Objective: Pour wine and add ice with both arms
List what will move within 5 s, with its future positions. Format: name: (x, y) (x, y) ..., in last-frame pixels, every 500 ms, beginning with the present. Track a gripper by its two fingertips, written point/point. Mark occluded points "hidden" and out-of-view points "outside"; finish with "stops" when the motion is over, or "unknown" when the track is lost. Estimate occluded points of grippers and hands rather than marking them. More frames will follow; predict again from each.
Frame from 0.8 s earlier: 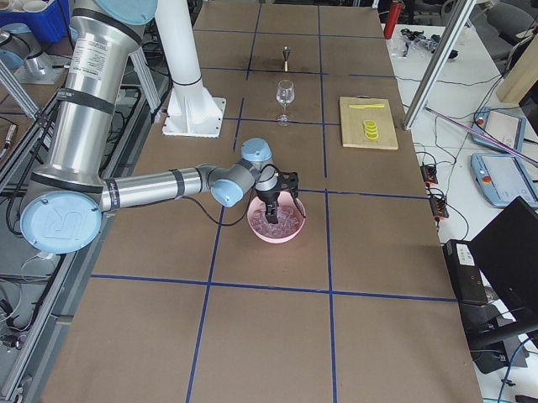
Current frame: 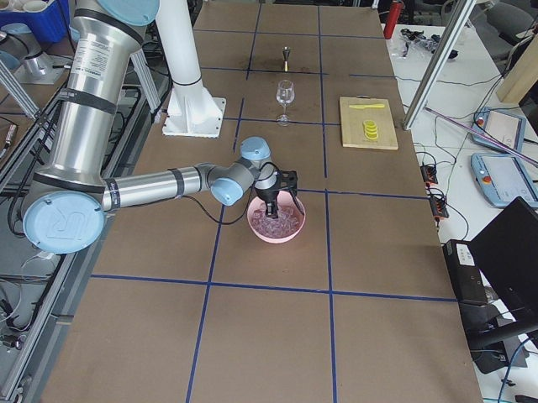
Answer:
clear ice cube: (272, 217) (289, 175) (299, 136) (295, 102) (291, 88) (287, 84) (284, 81) (283, 86) (285, 97) stops
robot's right gripper: (277, 207)/(277, 213) (293, 167)/(293, 173) (301, 115)/(301, 119) (295, 91)/(295, 95) (290, 81)/(290, 85) (285, 78)/(284, 81) (285, 75)/(283, 82) (286, 73)/(285, 85) (305, 100)/(308, 112) (321, 138)/(331, 154) (316, 197)/(325, 221)

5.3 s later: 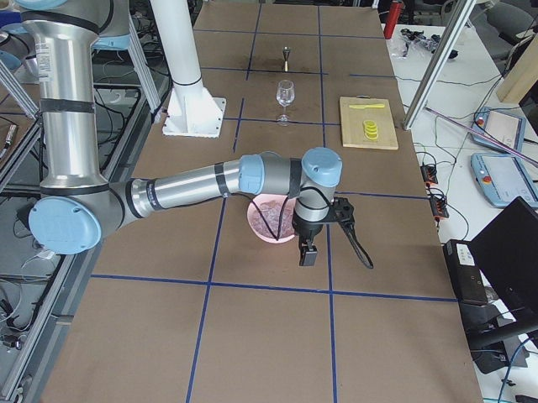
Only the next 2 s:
robot's right gripper: (298, 235)/(303, 262) (284, 263)/(285, 292) (289, 262)/(289, 291) stops

